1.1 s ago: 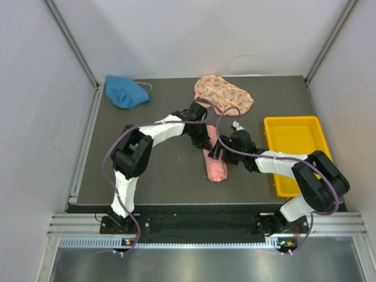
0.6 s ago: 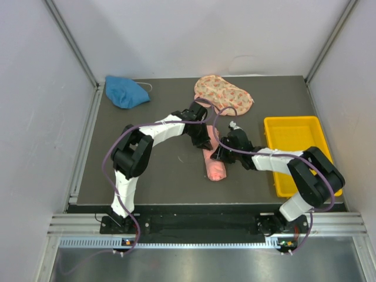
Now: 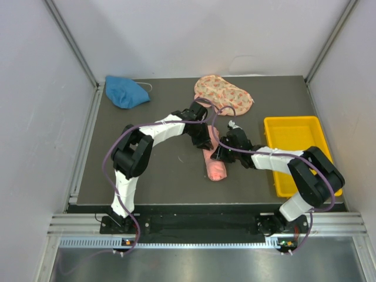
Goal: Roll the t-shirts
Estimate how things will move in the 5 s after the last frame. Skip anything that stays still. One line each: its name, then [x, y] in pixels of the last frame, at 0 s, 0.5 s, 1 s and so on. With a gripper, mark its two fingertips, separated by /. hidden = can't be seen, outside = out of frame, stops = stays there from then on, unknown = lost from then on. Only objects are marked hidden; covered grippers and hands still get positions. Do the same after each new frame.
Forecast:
rolled pink t-shirt: [213, 153] [214, 154] [215, 154] [216, 154] [219, 154] [222, 153] [231, 150] [250, 143] [270, 138] [291, 142] [286, 150]
robot's left gripper: [210, 149]/[212, 148] [208, 146]/[213, 144] [205, 137]/[213, 134] [201, 130]/[209, 127] [200, 134]/[208, 131] [198, 138]/[206, 135] [195, 142]/[202, 139] [193, 146]/[200, 143] [193, 148]/[200, 145] [195, 151]/[202, 147] [195, 153]/[201, 150]
robot's right gripper: [213, 157]/[217, 158] [213, 157]/[217, 158] [213, 157]/[217, 158] [214, 157]/[218, 158] [218, 158]/[223, 158] [221, 156]/[225, 156] [224, 157]/[228, 156] [237, 149]/[241, 148] [273, 144]/[278, 143] [289, 146]/[295, 146] [285, 153]/[290, 153]

